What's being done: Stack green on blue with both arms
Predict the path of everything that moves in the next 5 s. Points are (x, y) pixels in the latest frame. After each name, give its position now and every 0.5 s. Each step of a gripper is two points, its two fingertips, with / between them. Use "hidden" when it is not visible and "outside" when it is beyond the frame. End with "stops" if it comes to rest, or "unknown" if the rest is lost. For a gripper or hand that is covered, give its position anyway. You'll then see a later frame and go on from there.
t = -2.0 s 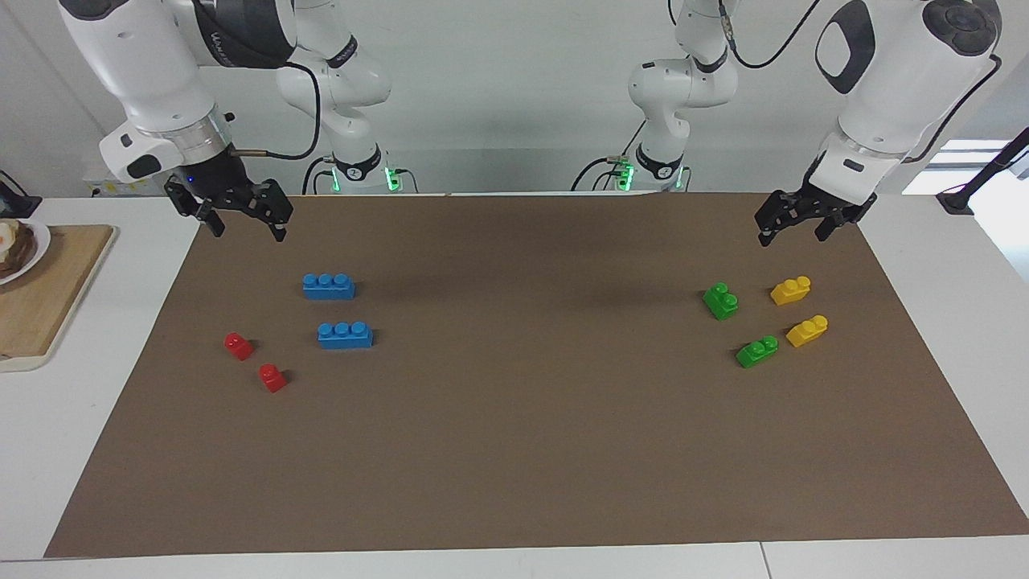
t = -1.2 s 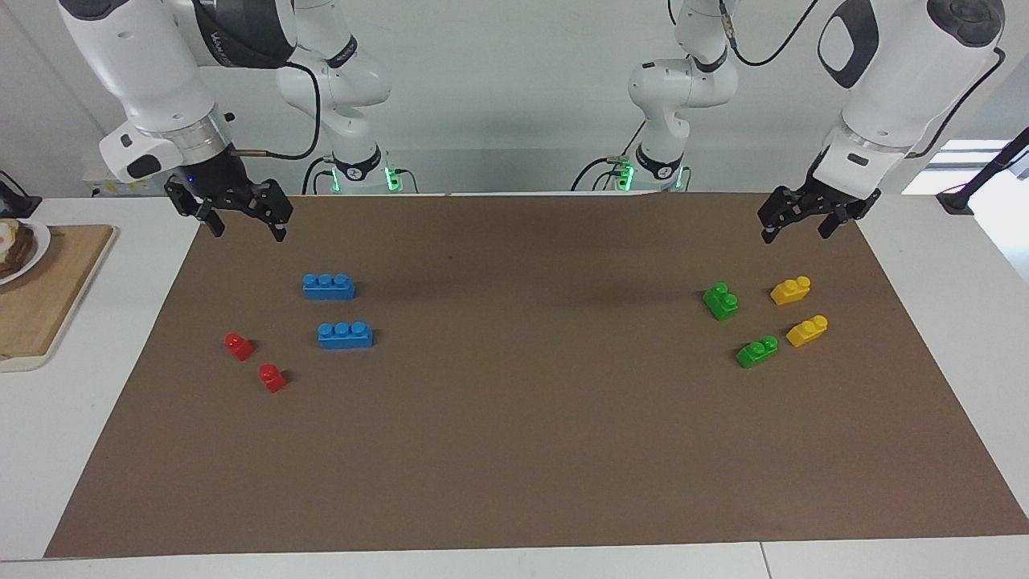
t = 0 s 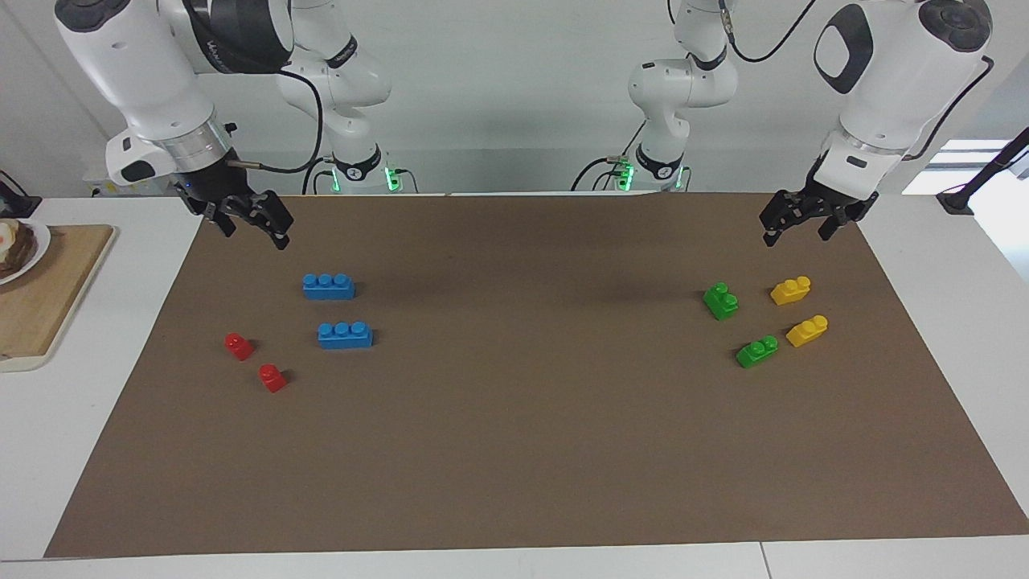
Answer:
blue brick: (346, 335) (346, 335) (346, 335) (346, 335) (346, 335) (346, 335) (346, 335) (346, 335) (346, 338) (407, 333) (495, 316)
robot's left gripper: (773, 242)/(823, 235) (763, 243)/(811, 237) (750, 256)/(796, 250) (730, 272)/(772, 265) (720, 287)/(759, 279) (714, 298)/(752, 290) (707, 308)/(740, 301) (708, 308)/(733, 303) (714, 309)/(728, 306) (728, 308)/(740, 302) (712, 313)/(719, 302)
robot's right gripper: (232, 234)/(283, 246) (273, 249)/(295, 280) (304, 288)/(310, 326) (316, 300)/(317, 339) (323, 303)/(322, 341) (326, 306)/(326, 343) (329, 314)/(327, 350) (335, 328)/(333, 349) (333, 337)/(331, 350) (376, 340)/(375, 354) (485, 316)/(485, 330)

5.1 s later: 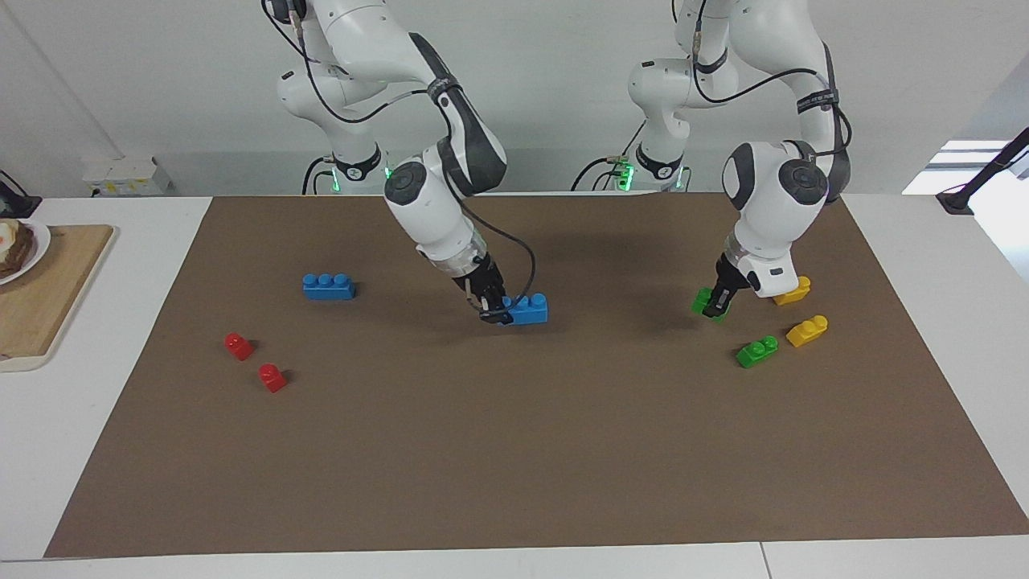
green brick: (709, 302) (668, 306) (625, 307) (589, 305) (563, 304) (547, 316) (540, 313) stops
robot's left gripper: (709, 315)/(714, 303) (672, 319)/(670, 305) (625, 320)/(618, 307) (593, 312)/(585, 300) (567, 311)/(560, 299) (555, 329)/(549, 316) (545, 322)/(540, 310) (541, 318)/(538, 306) (542, 320)/(540, 307) (542, 322)/(541, 310) (556, 330)/(553, 306)

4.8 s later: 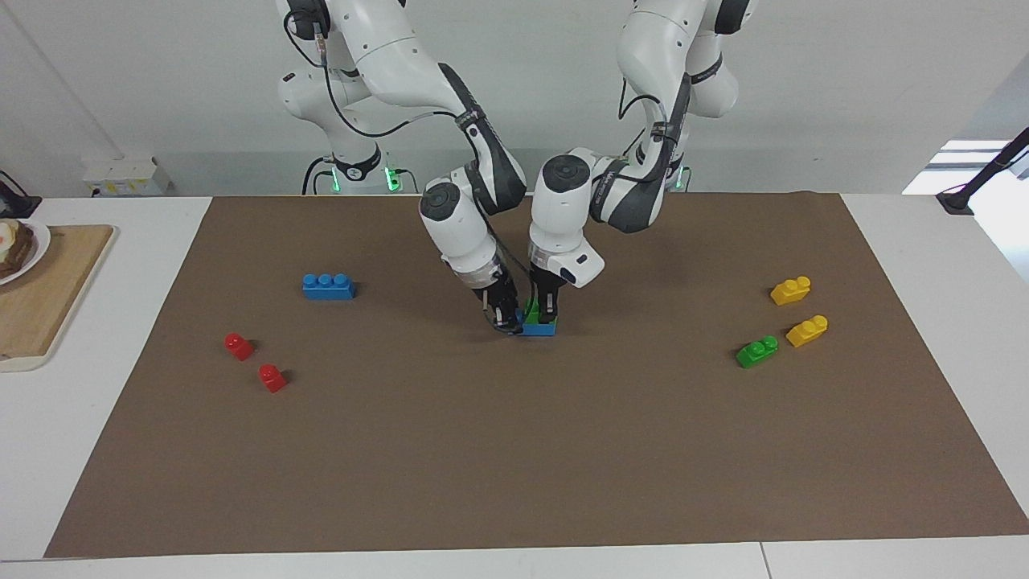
robot's left gripper: (544, 324)/(543, 309) (586, 335)/(577, 299) (648, 325)/(640, 286) (699, 314)/(702, 274) (762, 284)/(777, 250) (757, 278)/(781, 249) (758, 267)/(793, 247) (766, 243)/(811, 231) stops
robot's right gripper: (520, 320)/(520, 333) (514, 314)/(513, 342) (513, 310)/(511, 345) (485, 290)/(479, 329) (423, 274)/(425, 311) (334, 253)/(359, 278) (259, 241)/(306, 251) (235, 226)/(290, 229) (223, 226)/(278, 229) stops

